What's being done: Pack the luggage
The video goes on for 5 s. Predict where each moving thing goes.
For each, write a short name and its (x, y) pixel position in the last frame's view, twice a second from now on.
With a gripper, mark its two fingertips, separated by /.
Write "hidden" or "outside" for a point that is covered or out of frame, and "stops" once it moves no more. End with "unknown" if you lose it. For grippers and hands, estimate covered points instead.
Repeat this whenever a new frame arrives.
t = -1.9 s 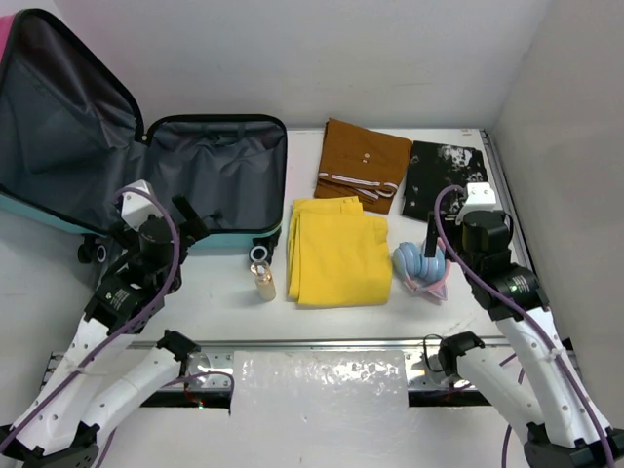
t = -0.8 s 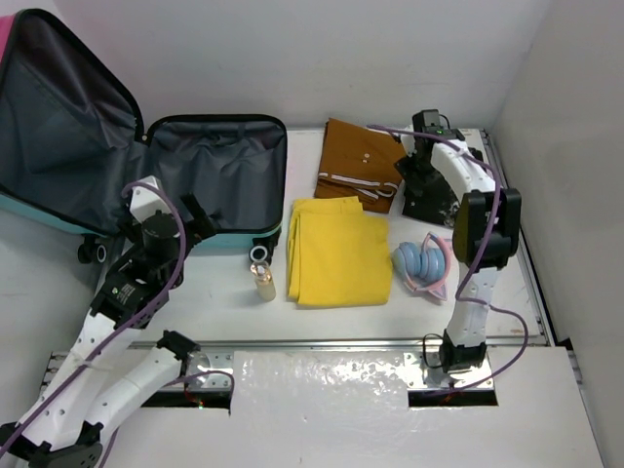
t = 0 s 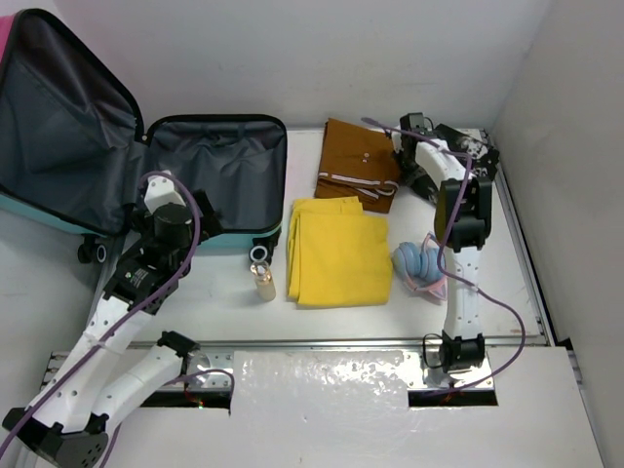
black and white patterned garment: (450, 166) (450, 167) (454, 166) (453, 157) (428, 172) (411, 182) (404, 189) (402, 196) (338, 188) (246, 173) (216, 181)
robot's left gripper: (173, 223)/(211, 211) (175, 223)/(213, 211) (178, 222)/(216, 212) (220, 192)/(254, 181) (351, 163)/(378, 153) (372, 163)/(395, 148) (368, 180)/(392, 167) (391, 181)/(392, 180) (371, 159)/(373, 158) (239, 108)/(240, 106) (205, 203)/(207, 191)
robot's right gripper: (413, 181)/(416, 180) (412, 180)/(436, 167) (435, 195)/(438, 193) (445, 161)/(445, 161) (400, 186)/(400, 186) (382, 186)/(382, 186) (380, 189)/(380, 189) (372, 193)/(374, 192) (383, 168)/(417, 160) (384, 190)/(416, 183) (376, 191)/(406, 185)

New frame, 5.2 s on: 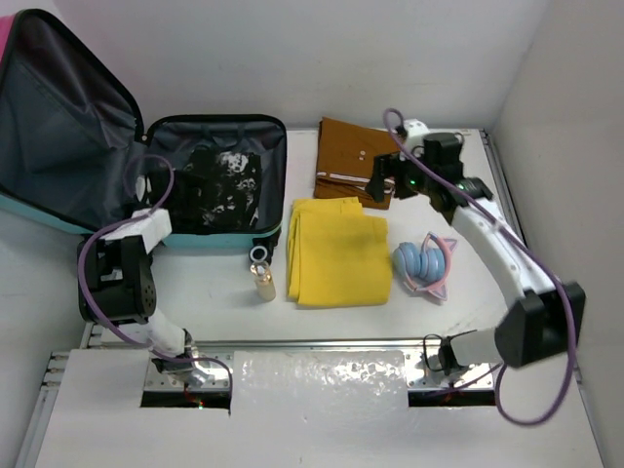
brown folded garment: (360, 163) (360, 163) (360, 163) (360, 163) (364, 162) (372, 159) (371, 160) (371, 157) (371, 157) (368, 164) (368, 175)
robot's left gripper: (199, 211)/(206, 181) (149, 192)/(166, 159) (146, 187)/(174, 161) (157, 185)/(186, 163) (161, 184)/(190, 163) (165, 186)/(193, 165) (165, 187)/(194, 167) (168, 186)/(197, 168) (173, 186)/(201, 168) (252, 171)/(275, 154) (318, 166)/(338, 146)
robot's right gripper: (366, 189)/(396, 181) (345, 209)/(366, 188) (349, 197)/(366, 174) (349, 197)/(359, 182) (355, 191)/(363, 186) (357, 196)/(372, 186) (363, 198)/(380, 175) (361, 189)/(366, 180) (360, 182)/(360, 182) (356, 171)/(356, 171) (352, 182)/(352, 182)

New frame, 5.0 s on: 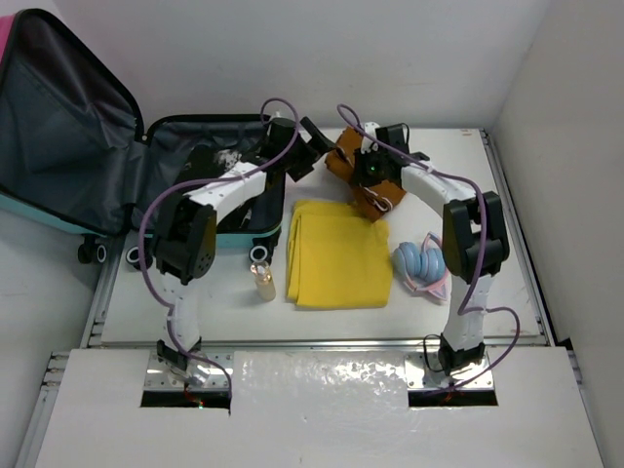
brown folded garment: (368, 175) (369, 176) (369, 177) (336, 160) (274, 133) (220, 167) (216, 187) stops
robot's left gripper: (318, 166)/(338, 146) (336, 163)/(356, 142) (342, 175)/(350, 167) (352, 158)/(355, 157) (267, 122)/(270, 120) (197, 168)/(199, 166) (194, 215)/(214, 189) (148, 161)/(182, 138) (214, 207)/(242, 191) (211, 207)/(237, 189) (145, 166)/(176, 141)
robot's right gripper: (352, 182)/(352, 182) (348, 182)/(348, 182) (344, 183)/(344, 183) (337, 175)/(364, 166) (369, 191)/(400, 182) (364, 199)/(394, 190) (357, 202)/(386, 191) (349, 203)/(377, 191) (329, 263)/(351, 239) (334, 297)/(348, 268) (332, 299)/(338, 279)

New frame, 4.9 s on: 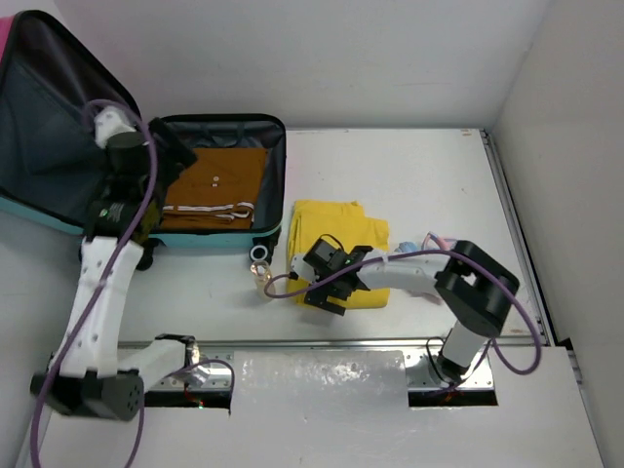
yellow folded garment: (338, 255) (338, 250) (354, 233) (357, 225) (356, 221) (349, 202) (270, 163) (222, 173) (210, 178) stops
robot's left gripper: (159, 170)/(189, 145) (158, 177)/(191, 157) (243, 188)/(273, 173) (301, 194)/(331, 182) (316, 202)/(344, 192) (333, 178)/(337, 178) (231, 146)/(234, 144) (178, 191)/(180, 188) (172, 212)/(181, 182) (115, 173)/(135, 142) (184, 212)/(195, 200)
robot's right gripper: (334, 306)/(342, 276) (333, 282)/(333, 281) (342, 240)/(343, 240) (334, 220)/(335, 220) (332, 216)/(333, 216) (329, 210)/(355, 206) (360, 211)/(391, 202) (355, 218)/(384, 209) (352, 222)/(380, 212) (348, 229)/(375, 217) (285, 286)/(305, 258)

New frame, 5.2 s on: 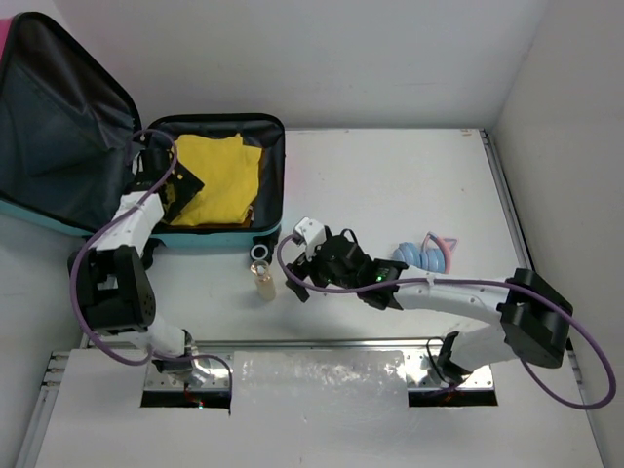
blue and pink cat-ear headphones: (424, 265) (424, 265) (424, 265) (423, 269) (355, 216) (283, 161) (254, 167) (253, 172) (260, 170) (268, 177) (270, 182)
robot's left gripper: (181, 208)/(199, 188) (191, 180)/(222, 165) (196, 205)/(228, 195) (200, 210)/(231, 201) (263, 203)/(287, 194) (188, 177)/(212, 155) (148, 206)/(172, 181) (156, 206)/(181, 183) (180, 201)/(204, 182) (206, 181)/(232, 166) (264, 186)/(285, 179)
robot's right gripper: (287, 282)/(310, 257) (368, 245)/(397, 238) (402, 279)/(414, 275) (403, 282)/(403, 282) (368, 242)/(368, 242) (278, 176)/(278, 176) (231, 193)/(231, 193) (249, 195)/(249, 195) (249, 188)/(252, 183) (260, 194)/(274, 179) (303, 189)/(327, 179)

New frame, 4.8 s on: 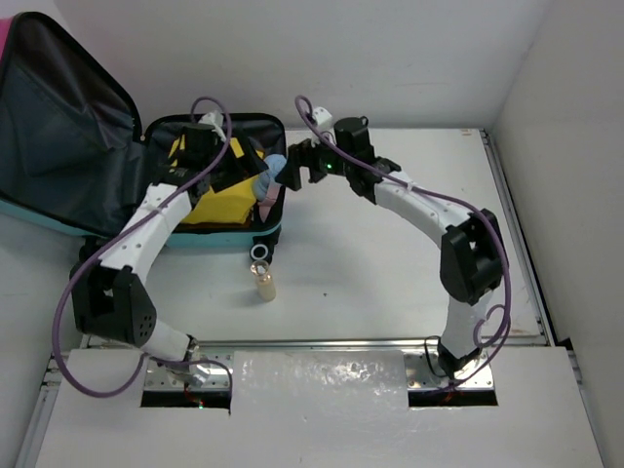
blue and pink cat-ear headphones: (270, 182) (270, 183) (269, 184) (269, 184) (270, 184) (262, 170) (260, 170) (234, 131) (200, 114) (186, 75) (166, 92)
robot's left gripper: (244, 178)/(269, 166) (273, 194)/(286, 192) (257, 196)/(278, 193) (271, 197)/(283, 197) (273, 196)/(280, 195) (264, 178)/(271, 177) (256, 172)/(263, 171) (218, 124)/(224, 120) (180, 106)/(182, 100) (170, 71)/(171, 65) (150, 102)/(152, 96)
robot's right gripper: (278, 176)/(300, 163) (319, 189)/(344, 179) (335, 193)/(362, 183) (338, 198)/(365, 186) (338, 204)/(366, 192) (338, 206)/(365, 194) (338, 207)/(365, 195) (338, 208)/(365, 195) (337, 213)/(363, 201) stops

